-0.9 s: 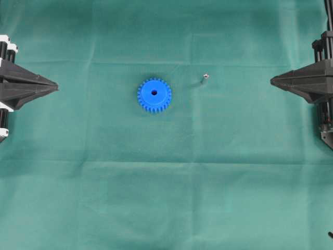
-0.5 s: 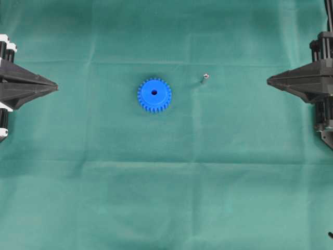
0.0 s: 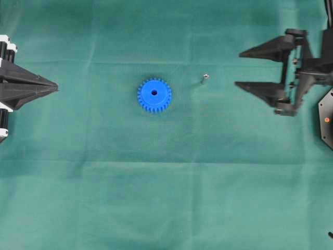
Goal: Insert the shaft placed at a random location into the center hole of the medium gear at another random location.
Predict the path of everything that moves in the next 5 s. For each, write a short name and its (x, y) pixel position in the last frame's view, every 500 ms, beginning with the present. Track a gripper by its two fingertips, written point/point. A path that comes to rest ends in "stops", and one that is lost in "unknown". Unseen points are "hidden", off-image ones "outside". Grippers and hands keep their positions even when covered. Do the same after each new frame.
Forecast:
small metal shaft: (204, 79) (204, 79) (205, 79) (205, 78) (205, 74) (207, 69) (193, 71) (171, 77) (153, 82) (151, 85) (152, 85)
robot's left gripper: (42, 76)/(41, 80) (44, 77)/(43, 81) (46, 78)/(46, 82) stops
robot's right gripper: (232, 87)/(237, 52) (208, 82)/(215, 53) (200, 86)/(207, 60) (202, 76)/(204, 71) (202, 75)/(204, 71) (205, 64)/(206, 60) (199, 67)/(200, 63) (162, 78)/(163, 73) (150, 80)/(151, 75) (147, 84)/(147, 79) (147, 82)/(148, 78)

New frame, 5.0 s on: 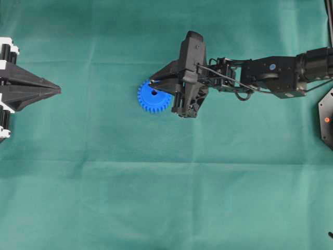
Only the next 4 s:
small metal shaft: (152, 85) (151, 82) (150, 86) (151, 88) (151, 87) (152, 88) (153, 90) (155, 92) (155, 93)
robot's right gripper: (147, 83)/(147, 78) (146, 80)/(147, 75) (146, 86)/(147, 81) (146, 86)/(147, 82) (145, 84)/(146, 79) (147, 87)/(147, 82) (149, 90)/(150, 86) (150, 92)/(151, 88) (149, 105)/(154, 77)

